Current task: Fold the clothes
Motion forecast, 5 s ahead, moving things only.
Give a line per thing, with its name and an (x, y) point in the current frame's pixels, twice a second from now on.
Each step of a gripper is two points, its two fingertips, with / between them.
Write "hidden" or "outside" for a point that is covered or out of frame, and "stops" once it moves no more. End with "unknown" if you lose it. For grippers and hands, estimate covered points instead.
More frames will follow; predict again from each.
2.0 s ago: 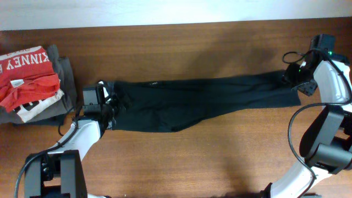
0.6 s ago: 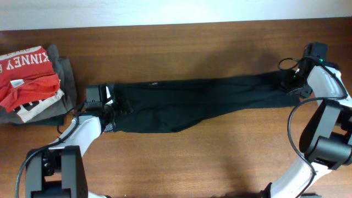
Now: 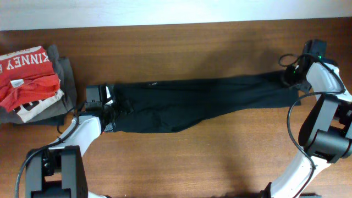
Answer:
black leggings with red-edged grey waistband: (190, 102) (190, 101) (190, 101) (190, 101) (191, 102) (196, 106) (207, 109) (199, 111) (193, 112) stops
robot's left gripper: (111, 114)/(132, 104) (111, 114)/(132, 104) (111, 114)/(131, 104) (111, 114)/(132, 104) (111, 114)/(132, 104) (113, 117)/(133, 107) (110, 113)/(131, 103) (109, 113)/(130, 103) (109, 113)/(130, 103) (109, 114)/(131, 104) (121, 123)/(141, 114)
robot's right gripper: (289, 84)/(289, 84) (293, 74)/(293, 74) (283, 76)/(305, 88) (281, 86)/(302, 96) (283, 91)/(283, 91) (309, 98)/(309, 98) (298, 96)/(298, 96) (242, 97)/(242, 97) (205, 107)/(219, 103) (225, 102)/(240, 101) (236, 103)/(251, 102)

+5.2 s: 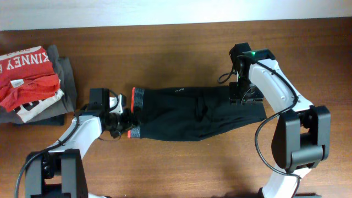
black leggings with red-edged grey waistband: (193, 112) (193, 112) (193, 113) (193, 111) (194, 110) (180, 111) (164, 115) (170, 118) (178, 120) stops
robot's left gripper: (130, 127)/(148, 118) (127, 153)/(140, 132) (139, 146)/(150, 125) (135, 137)/(145, 118) (129, 128)/(135, 118) (122, 123)/(123, 122) (87, 101)/(88, 100) (159, 96)/(160, 96) (179, 104)/(180, 104) (181, 98)/(182, 98) (184, 97)/(185, 97)
robot's right gripper: (236, 103)/(252, 102) (237, 104)/(252, 103) (237, 106)/(253, 104) (237, 106)/(252, 104) (237, 106)/(252, 104) (239, 106)/(254, 105) (256, 100)/(272, 101) (255, 101)/(271, 103) (251, 103)/(267, 105) (227, 107)/(233, 107) (211, 113)/(211, 113)

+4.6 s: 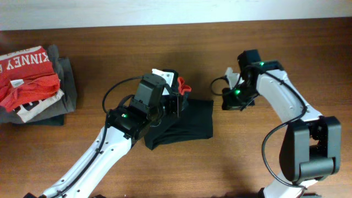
black leggings with red-edged grey waistband: (179, 119) (180, 119) (181, 118) (181, 118) (181, 118) (183, 120) (184, 122) (183, 122) (188, 114) (193, 108) (193, 109)
robot's left gripper: (181, 97)/(182, 98) (185, 97)/(186, 98) (194, 104)/(196, 105) (198, 107)/(199, 107) (197, 107)/(199, 107) (200, 117)/(222, 128) (142, 98)/(167, 98) (141, 106)/(166, 106) (138, 116)/(163, 116) (137, 118)/(163, 117) (149, 118)/(173, 115)
robot's right gripper: (223, 108)/(225, 108) (210, 114)/(211, 114) (208, 119)/(208, 119) (208, 120)/(208, 120) (221, 102)/(223, 102) (228, 101)/(231, 102) (214, 102)/(225, 102) (203, 102)/(213, 102) (206, 96)/(206, 96) (216, 83)/(223, 84) (224, 95)/(234, 95)

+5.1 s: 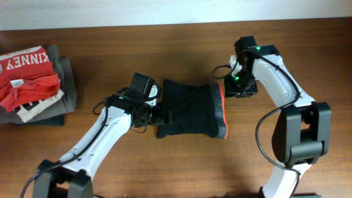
black leggings with red-edged grey waistband: (193, 109) (193, 109) (193, 109) (194, 107) (171, 102) (101, 75) (73, 67) (46, 59) (30, 69) (27, 75) (24, 78)
robot's left gripper: (152, 120)/(176, 117) (155, 128)/(179, 123) (161, 120)/(183, 116) (173, 114)/(184, 114) (146, 107)/(147, 107) (88, 66)/(90, 66) (48, 44)/(50, 44) (13, 52)/(15, 52) outside outside outside
robot's right gripper: (227, 96)/(237, 96) (244, 102)/(254, 104) (244, 104)/(254, 105) (244, 104)/(254, 105) stops

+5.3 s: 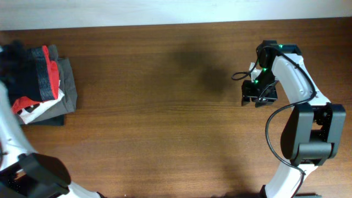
robot's left gripper: (2, 69)/(30, 52) (87, 60)/(114, 56) (92, 105)/(121, 100) (80, 106)/(115, 106) (78, 151)/(112, 150) stops
robot's right gripper: (243, 105)/(256, 106) (233, 86)/(257, 88) (241, 90)/(268, 93) (251, 100)/(282, 97) (254, 127)/(286, 124) (255, 129)/(287, 127) (252, 126)/(282, 122) (243, 121)/(271, 117) stops

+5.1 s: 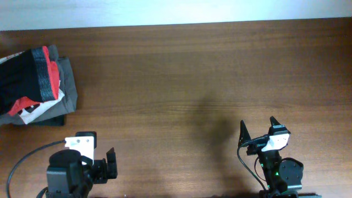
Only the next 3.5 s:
robot's left gripper: (80, 151)/(113, 150) (84, 155)/(116, 154) (83, 141)/(114, 137) (83, 130)/(113, 125) (83, 128)/(114, 124) (92, 125)/(122, 126) stops

